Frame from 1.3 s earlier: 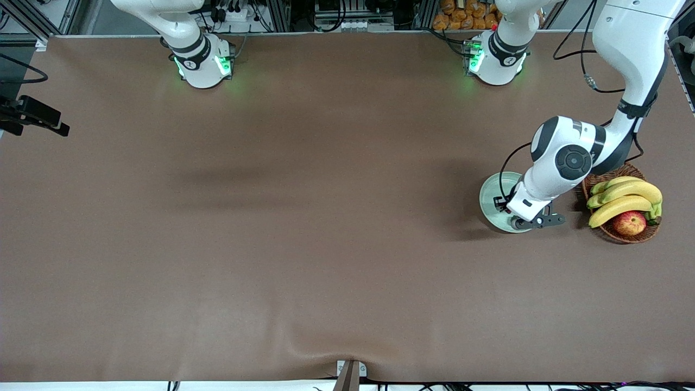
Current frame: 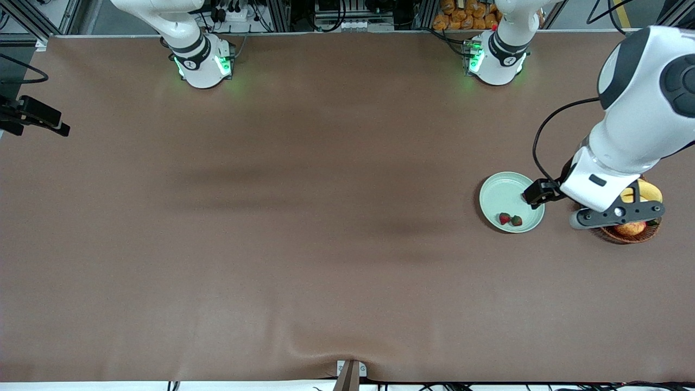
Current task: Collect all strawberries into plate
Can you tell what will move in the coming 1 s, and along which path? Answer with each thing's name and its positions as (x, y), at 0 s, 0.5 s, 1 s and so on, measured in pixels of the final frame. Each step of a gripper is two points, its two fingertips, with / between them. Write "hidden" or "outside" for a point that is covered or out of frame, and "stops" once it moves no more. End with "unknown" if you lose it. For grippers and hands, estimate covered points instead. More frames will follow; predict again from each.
robot's left gripper: (535, 206)/(578, 199) (549, 183)/(596, 176) (568, 145)/(614, 135)

